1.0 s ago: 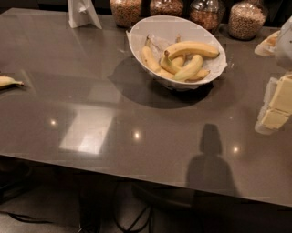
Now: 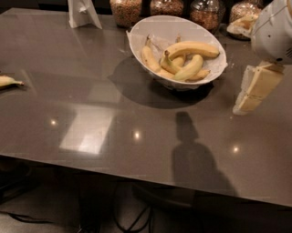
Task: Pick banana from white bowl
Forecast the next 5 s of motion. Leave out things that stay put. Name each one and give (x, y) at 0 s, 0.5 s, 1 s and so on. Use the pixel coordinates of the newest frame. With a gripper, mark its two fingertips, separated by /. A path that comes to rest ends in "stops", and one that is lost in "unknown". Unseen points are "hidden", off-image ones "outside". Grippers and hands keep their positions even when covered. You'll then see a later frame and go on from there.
robot gripper: (227, 30)/(235, 113) (210, 18)/(224, 103) (206, 16)/(226, 101) (198, 16)/(224, 94) (182, 20)/(216, 78) (174, 26)/(208, 66) (184, 38)/(202, 58) (186, 43)/(204, 63) (186, 51)/(205, 69) (184, 57)/(202, 74) (182, 63)/(199, 78)

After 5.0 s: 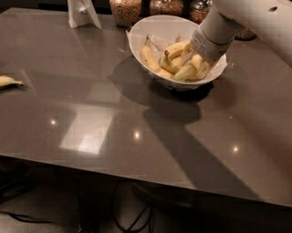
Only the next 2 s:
greenish-yellow banana: (189, 69) (188, 69) (187, 66) (187, 59) (186, 53)
robot gripper: (182, 63)/(199, 78) (180, 66)/(194, 79) (180, 62)/(193, 76) (180, 56)/(193, 72) (180, 49)/(193, 67)

